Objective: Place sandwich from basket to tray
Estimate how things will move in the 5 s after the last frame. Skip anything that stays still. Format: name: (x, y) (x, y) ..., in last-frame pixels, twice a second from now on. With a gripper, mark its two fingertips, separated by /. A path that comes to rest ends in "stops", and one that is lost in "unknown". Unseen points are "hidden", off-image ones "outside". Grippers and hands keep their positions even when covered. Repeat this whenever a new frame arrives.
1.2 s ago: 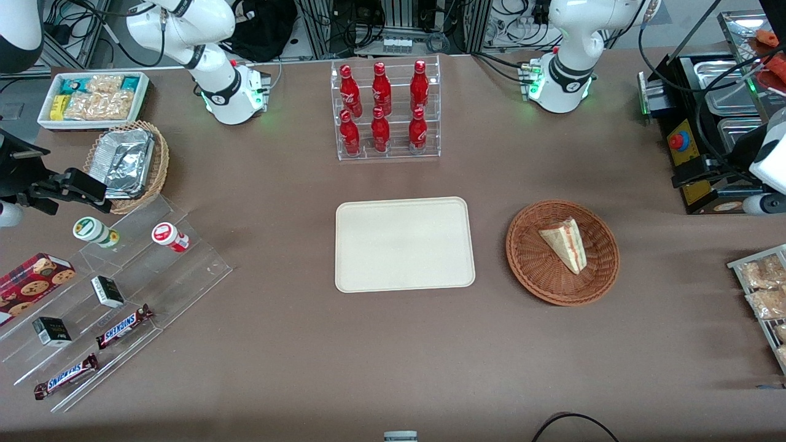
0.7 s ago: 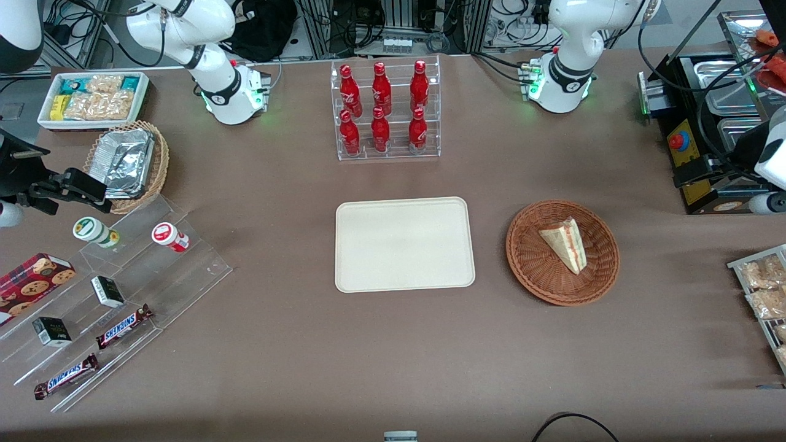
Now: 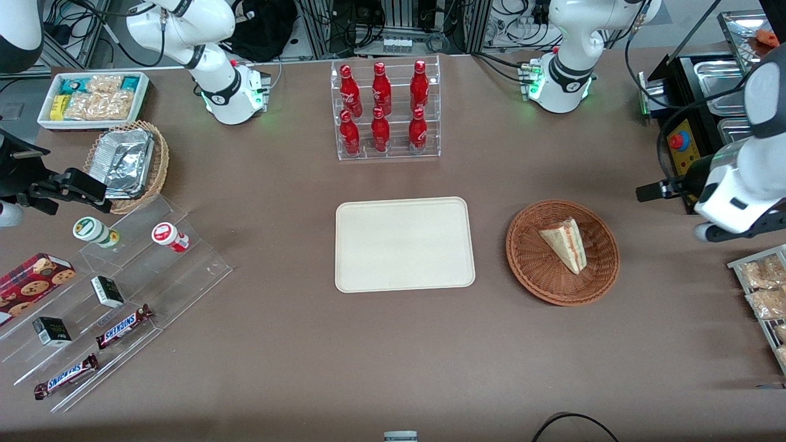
triangular sandwich: (566, 244) (566, 244) (566, 244) (566, 244) (567, 245) (568, 247) (569, 248) (569, 249) (558, 248) (516, 248) (468, 247)
gripper: (640, 195)/(684, 185) (601, 221)/(642, 212) (575, 237)/(612, 226) (558, 232)/(590, 219) (559, 231)/(589, 215) (554, 235)/(581, 219) (553, 240)/(576, 222) (557, 238)/(565, 231) (561, 231)/(567, 227) (514, 228)/(519, 226) (464, 231)/(470, 230)

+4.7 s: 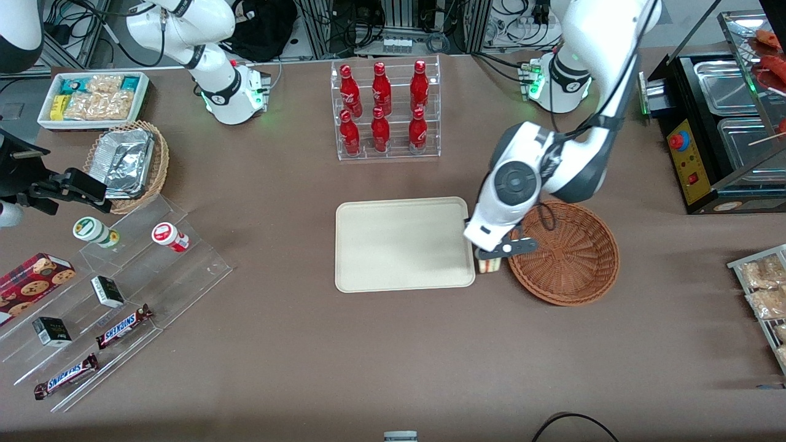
triangular sandwich: (488, 249) (449, 245) (416, 241) (401, 238) stops
gripper: (485, 229)/(491, 227) (442, 232)/(447, 231) (411, 223)/(416, 221) (398, 222)/(403, 221) (397, 226)/(404, 224) (384, 231)/(410, 225) (397, 218)/(433, 213) (452, 226)/(490, 218) (524, 228)/(565, 224) (578, 194)/(622, 195) (621, 164)/(667, 168)

